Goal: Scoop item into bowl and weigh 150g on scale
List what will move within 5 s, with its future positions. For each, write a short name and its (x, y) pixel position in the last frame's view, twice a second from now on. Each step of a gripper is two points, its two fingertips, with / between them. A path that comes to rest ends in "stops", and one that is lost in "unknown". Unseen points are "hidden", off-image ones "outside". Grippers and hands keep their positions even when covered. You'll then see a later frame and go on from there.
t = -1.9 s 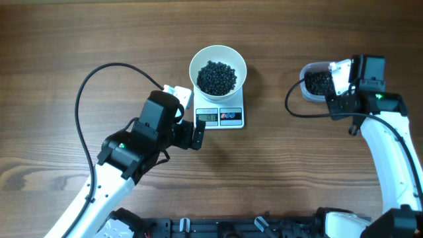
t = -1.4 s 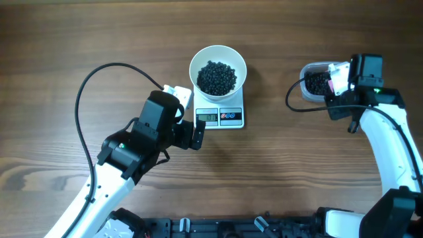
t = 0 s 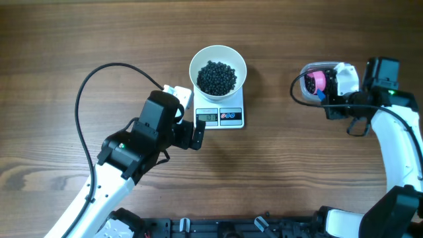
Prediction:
pink scoop with blue handle: (319, 84) (319, 83) (320, 82) (324, 80) (329, 75) (316, 65) (285, 53) (252, 51) (236, 57) (228, 59) (227, 58)
robot's right gripper: (324, 104)/(325, 103) (324, 103)/(326, 103) (324, 103)/(325, 103) (332, 101)/(333, 102) (338, 98)/(339, 98) (332, 85)/(333, 86) (301, 78)/(301, 79) (262, 77)/(263, 77) (250, 81)/(251, 80) stops

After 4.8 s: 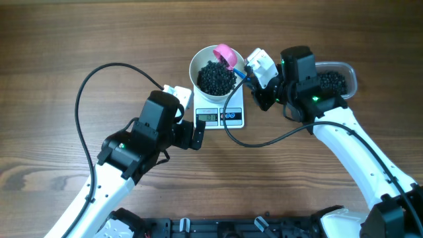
pink scoop with blue handle: (228, 59) (226, 56) (221, 47) (279, 54) (336, 61) (352, 72) (344, 80) (337, 82) (331, 83) (328, 83) (325, 84)
robot's right gripper: (248, 82)/(249, 80) (247, 78)/(248, 76) (242, 70)/(243, 69) (261, 59)/(263, 59) (352, 81)/(353, 81) (347, 97)/(348, 97) (344, 102)/(346, 102) (339, 102)/(340, 102) (328, 104)/(329, 104) (326, 105)/(328, 105) (324, 106)/(326, 106)

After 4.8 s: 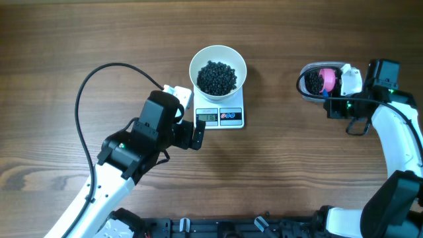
pink scoop with blue handle: (327, 83) (324, 84) (321, 85) (321, 85) (318, 84) (324, 81) (325, 74) (320, 61) (286, 45) (266, 35) (254, 37)
robot's right gripper: (326, 106)/(327, 106) (323, 106)/(325, 106) (320, 108)/(321, 108) (320, 108)/(321, 108) (318, 106)/(319, 106) (326, 104)/(327, 104) (330, 97)/(331, 98) (331, 87)/(331, 87) (299, 70)/(299, 70) (277, 67)/(277, 68) (276, 64)/(277, 64)

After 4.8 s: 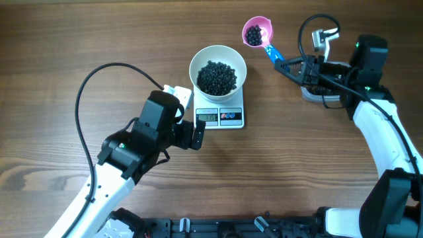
pink scoop with blue handle: (260, 36) (247, 38) (238, 42) (231, 54) (234, 54) (229, 56) (229, 55) (229, 55) (229, 55) (227, 54) (223, 52)
robot's right gripper: (276, 65)/(276, 66) (262, 66)/(263, 66) (254, 71)/(254, 71) (246, 80)/(247, 80) (250, 79)/(251, 78) (246, 80)/(247, 80) (246, 81)/(247, 80) (246, 80)/(247, 79) (247, 79)/(248, 78) (245, 76)/(246, 75) (242, 77)/(243, 76)

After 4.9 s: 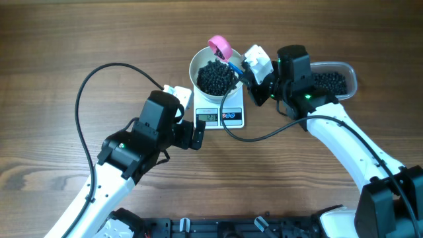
pink scoop with blue handle: (223, 52) (223, 52) (223, 52) (223, 51) (223, 51) (224, 51) (225, 52) (263, 48) (300, 43) (329, 48) (337, 65)
robot's right gripper: (242, 77)/(243, 76) (241, 77)/(242, 76) (241, 77)/(242, 76) (242, 75)/(243, 74) (241, 76)/(242, 74) (241, 76)/(242, 75) (244, 76)/(245, 75) (239, 75)/(240, 74) (272, 55)/(273, 55) (331, 79)/(333, 80) (336, 93)/(338, 93)

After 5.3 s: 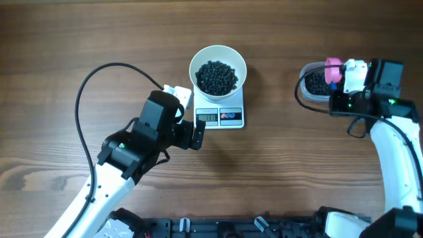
pink scoop with blue handle: (333, 74) (334, 82) (331, 84) (323, 84) (315, 83) (315, 82) (316, 80) (323, 77) (331, 73) (310, 63) (282, 51)
robot's right gripper: (334, 98)/(336, 98) (338, 103)/(340, 103) (329, 104)/(331, 104) (320, 103)/(322, 103) (316, 105)/(317, 105) (315, 105)/(316, 105) (317, 101)/(318, 102) (324, 98)/(325, 98) (335, 95)/(335, 96) (337, 78)/(338, 79) (304, 66)/(304, 66)

